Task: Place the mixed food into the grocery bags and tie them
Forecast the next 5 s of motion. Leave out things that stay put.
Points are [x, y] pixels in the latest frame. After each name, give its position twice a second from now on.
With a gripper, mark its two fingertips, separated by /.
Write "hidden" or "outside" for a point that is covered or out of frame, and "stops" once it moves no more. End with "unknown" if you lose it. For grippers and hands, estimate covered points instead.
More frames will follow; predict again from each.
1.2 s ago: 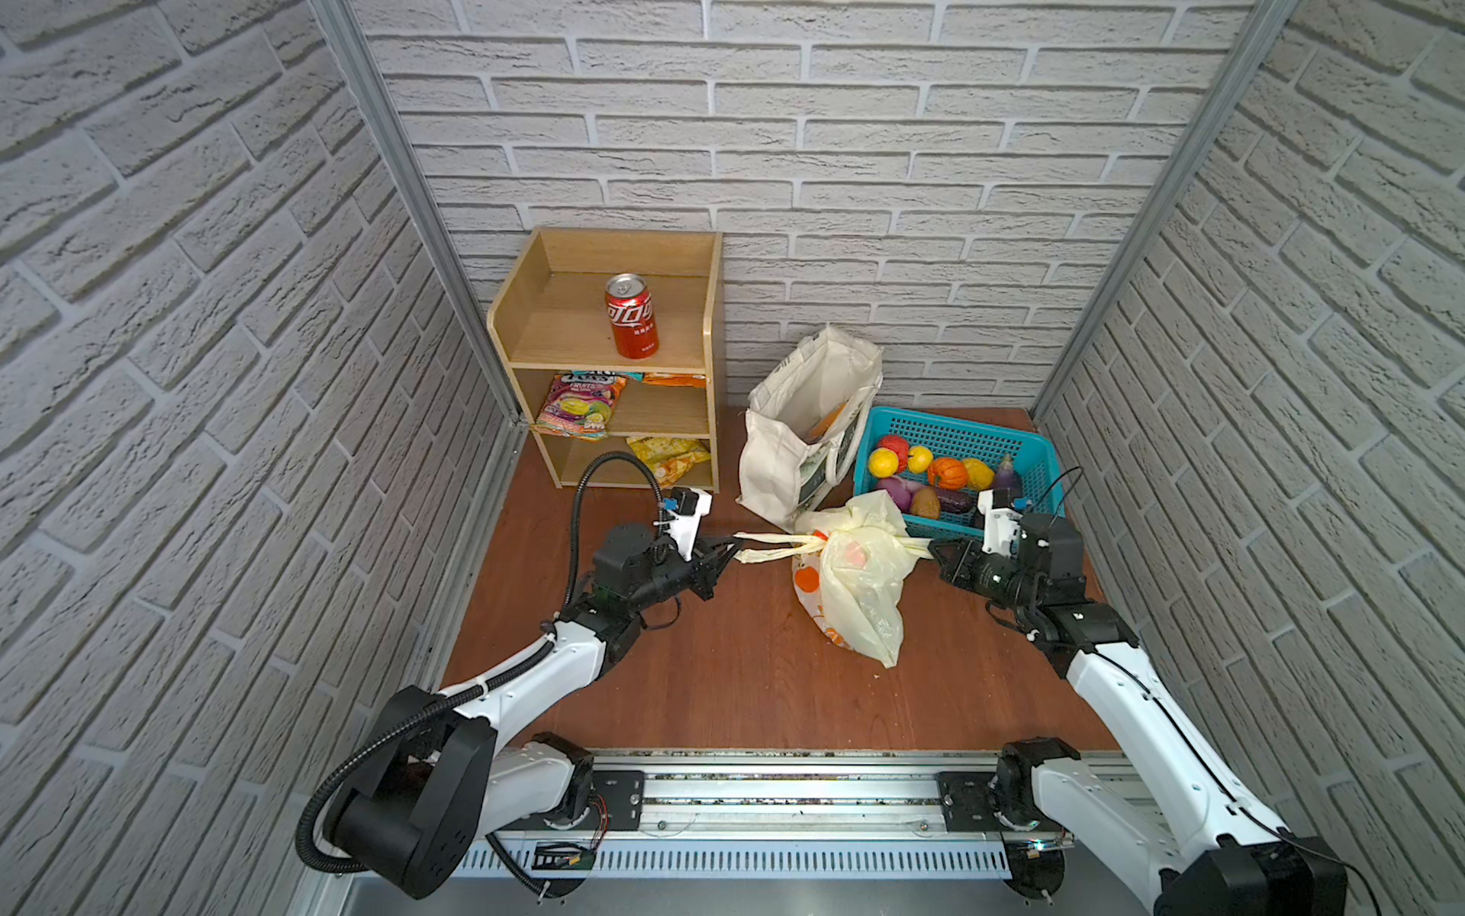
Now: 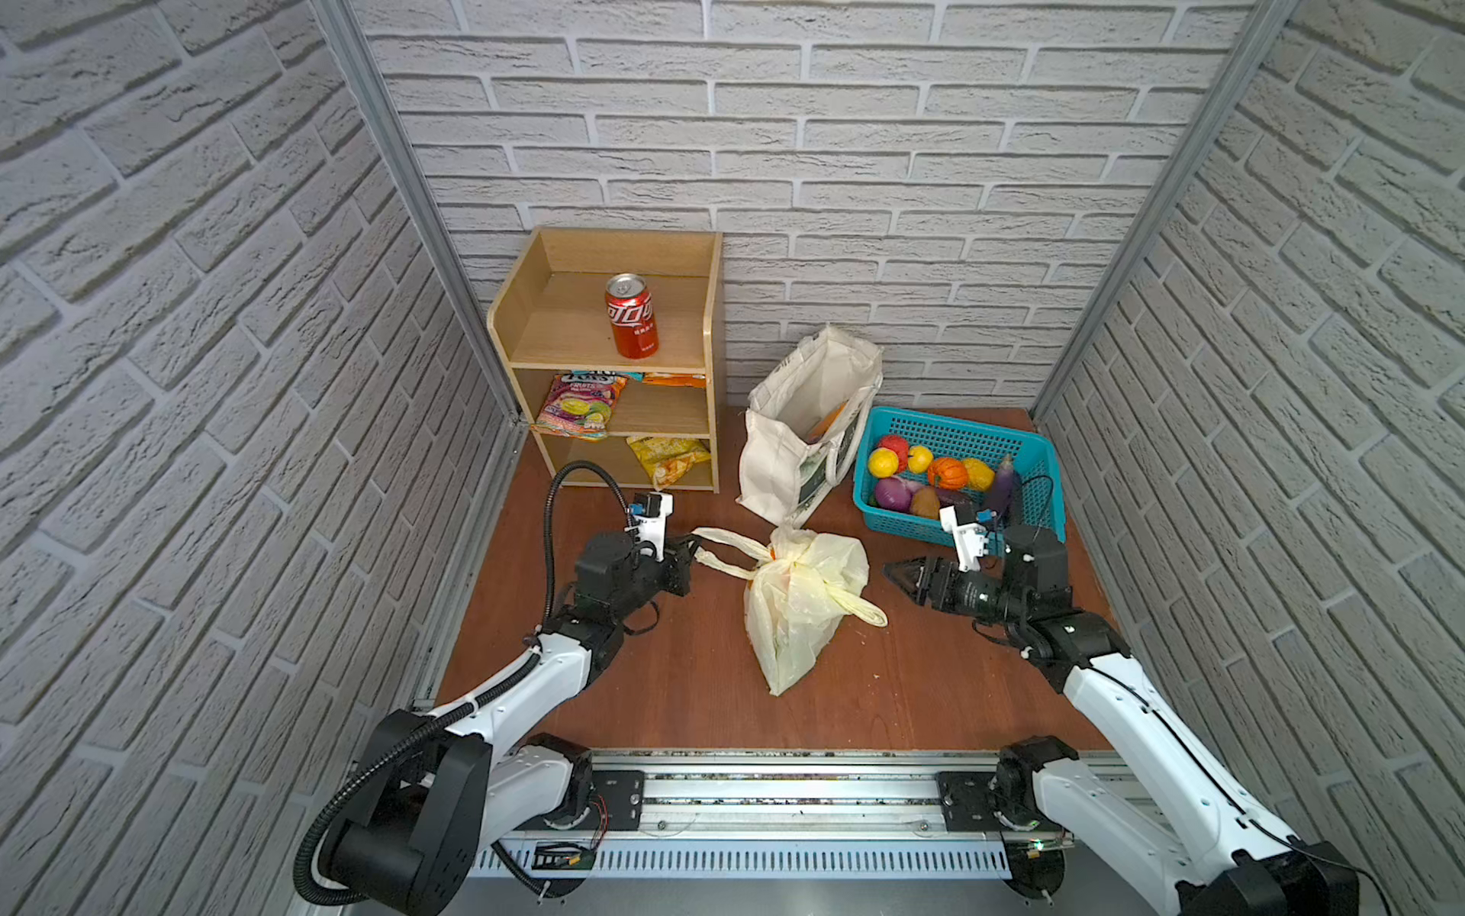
robot's left gripper: [700, 537]/[700, 537] [704, 539]/[704, 540] [705, 541]/[706, 541] [758, 493]/[761, 494] [722, 489]/[762, 516] [620, 498]/[681, 508] [655, 575]/[705, 577] [735, 511]/[782, 543] [776, 514]/[812, 558] [794, 541]/[825, 582] [816, 580]/[816, 580]
robot's right gripper: [883, 569]/[903, 574] [864, 614]/[870, 615] [900, 594]/[901, 595] [870, 553]/[871, 553] [869, 581]/[871, 581] stops

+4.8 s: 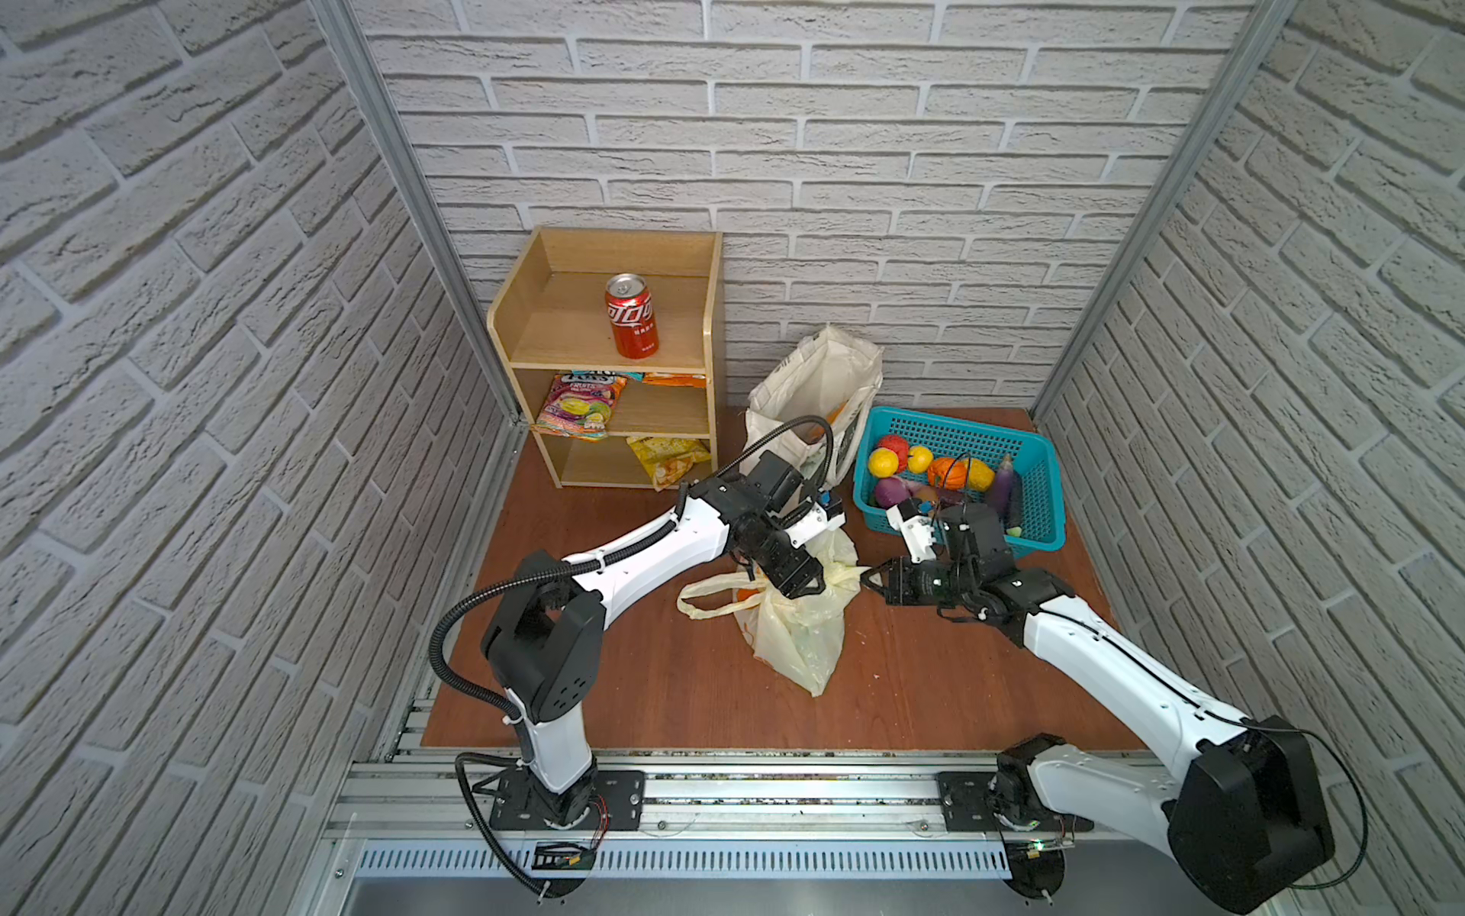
pale yellow plastic bag: [801, 609] [810, 595] [813, 480] [780, 363] [789, 355] [802, 392] [816, 464] [822, 494] [818, 493] [814, 481] [813, 477]
cream canvas tote bag: [808, 426] [808, 426] [807, 427] [802, 435] [797, 483] [800, 516] stops
robot's left gripper: [802, 565]/[822, 590] [815, 580]/[815, 580] [781, 440]/[781, 441] [745, 336]/[746, 337] [753, 314]/[754, 314] [785, 364]/[786, 365] [816, 447]/[816, 447] [825, 495]/[826, 495] [811, 502]/[833, 534] [820, 429]/[858, 462] [760, 424]/[810, 461]
robot's right gripper: [861, 579]/[862, 579] [860, 554]/[881, 554] [881, 435]/[903, 449] [808, 414]/[816, 419] [817, 459]/[819, 460] [834, 509]/[836, 509] [856, 514]/[857, 515] [859, 513]/[861, 514] [860, 512]/[862, 513] [860, 514]/[862, 515] [861, 490]/[905, 493]

